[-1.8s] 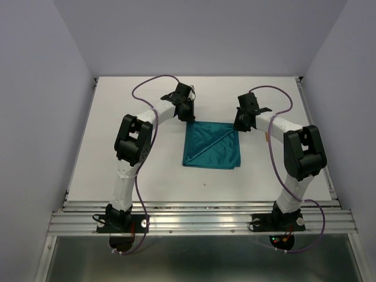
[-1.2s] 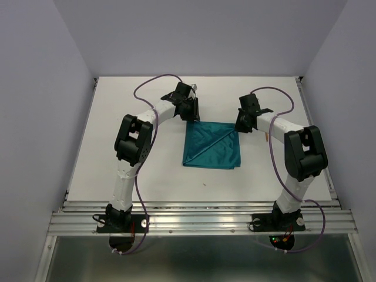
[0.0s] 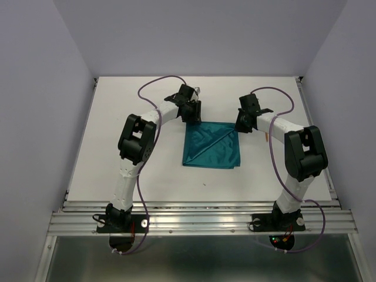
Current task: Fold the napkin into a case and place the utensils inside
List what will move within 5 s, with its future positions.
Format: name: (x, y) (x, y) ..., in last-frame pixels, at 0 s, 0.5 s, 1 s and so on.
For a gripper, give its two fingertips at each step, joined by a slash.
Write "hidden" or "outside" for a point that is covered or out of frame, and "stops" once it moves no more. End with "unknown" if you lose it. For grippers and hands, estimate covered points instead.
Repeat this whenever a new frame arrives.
robot's left gripper: (193, 122)/(201, 122) (193, 122)/(202, 122) (194, 122)/(200, 123) (197, 123)/(197, 123) (196, 122)/(196, 122) (196, 117)/(196, 117) (195, 117)/(195, 117) (191, 119)/(201, 120) (195, 121)/(200, 121) stops

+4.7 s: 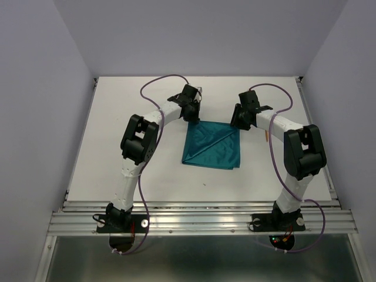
robot's left gripper: (198, 122)/(198, 122) (196, 120)/(196, 120) (195, 118)/(195, 118) (195, 119)/(195, 119) (189, 120)/(199, 120) (190, 131)/(190, 131) (189, 156)/(189, 156) (194, 147)/(194, 147) (196, 152)/(196, 152) (189, 157)/(189, 157) (188, 155)/(188, 155)
robot's right gripper: (232, 124)/(239, 126) (231, 125)/(239, 127) (231, 122)/(237, 124) (232, 124)/(233, 125) (231, 126)/(233, 127) (228, 121)/(230, 121) (217, 132)/(219, 133) (217, 135)/(219, 136) (216, 136)/(218, 136) (216, 136)/(218, 136) (221, 132)/(223, 133)

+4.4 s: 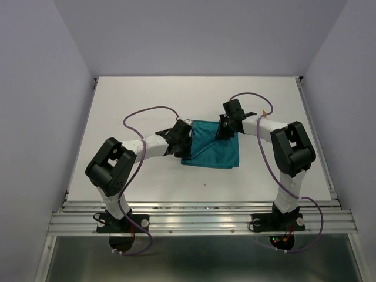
robot's left gripper: (190, 156)/(190, 156) (188, 156)/(188, 156) (188, 155)/(188, 155) (188, 154)/(188, 154) (176, 133)/(176, 133) (178, 146)/(178, 146) (191, 158)/(191, 158) (175, 149)/(176, 149) (164, 142)/(174, 138) (159, 139)/(169, 135) (161, 139)/(171, 135)
robot's right gripper: (216, 136)/(218, 136) (219, 134)/(221, 135) (228, 125)/(231, 126) (228, 127)/(230, 128) (219, 127)/(221, 128) (240, 144)/(243, 145) (232, 137)/(235, 138) (235, 129)/(242, 130) (200, 145)/(209, 143) (190, 160)/(200, 155) (193, 163)/(198, 161)

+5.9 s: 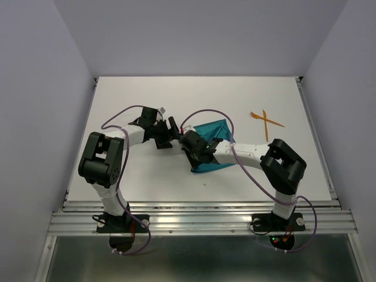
teal napkin: (211, 146) (210, 146) (210, 146) (198, 145) (186, 143) (170, 142) (108, 147) (123, 154) (145, 155) (159, 155) (168, 152)
robot's left gripper: (172, 146)/(184, 139) (176, 144)/(187, 138) (180, 141)/(187, 136) (184, 139)/(186, 138) (181, 138)/(181, 138) (147, 127)/(147, 127) (95, 120)/(95, 120) (121, 121)/(121, 121) (159, 132)/(159, 132) (177, 135)/(177, 135) (183, 123)/(191, 121)
robot's right gripper: (193, 160)/(193, 160) (192, 159)/(192, 159) (192, 159)/(192, 159) (192, 157)/(192, 157) (190, 159)/(190, 159) (160, 153)/(160, 153) (112, 153)/(112, 153) (131, 155)/(131, 155) (165, 160)/(165, 160) (182, 162)/(182, 162) (188, 171)/(195, 170)

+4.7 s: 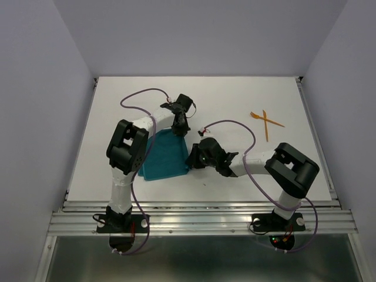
teal napkin: (164, 155) (168, 152) (168, 154) (169, 154) (170, 153) (173, 152) (176, 151) (176, 151) (176, 151) (174, 150) (173, 148)
robot's left gripper: (182, 134)/(183, 134) (188, 119)/(196, 118) (184, 118)/(192, 117) (139, 138)/(149, 135) (139, 153)/(146, 150) (148, 152)/(153, 149) (144, 144)/(150, 140) (147, 139)/(152, 136) (149, 138)/(153, 136) (152, 138)/(152, 138) (150, 129)/(150, 129)
robot's right gripper: (184, 162)/(187, 162) (193, 172)/(201, 171) (204, 158)/(211, 158) (193, 165)/(199, 164) (194, 170)/(197, 169) (200, 158)/(202, 158) (207, 145)/(215, 145) stops

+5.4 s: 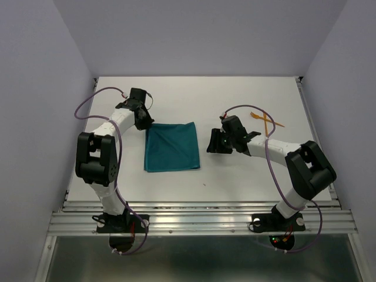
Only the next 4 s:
teal napkin: (172, 147) (172, 147) (172, 147) (172, 147) (173, 147) (173, 147) (173, 147) (174, 149) (184, 156)
robot's left gripper: (148, 127)/(149, 127) (141, 130)/(150, 125) (148, 133)/(157, 129) (151, 128)/(159, 124) (152, 129)/(159, 126) (149, 123)/(156, 120) (146, 123)/(154, 120) (148, 127)/(155, 124) (149, 141)/(156, 138)
robot's right gripper: (206, 150)/(215, 150) (203, 154)/(205, 154) (195, 160)/(196, 160) (195, 157)/(195, 157) (193, 165)/(193, 165) (194, 144)/(195, 144) (192, 128)/(192, 128) (192, 126)/(192, 127) (198, 131)/(199, 130)

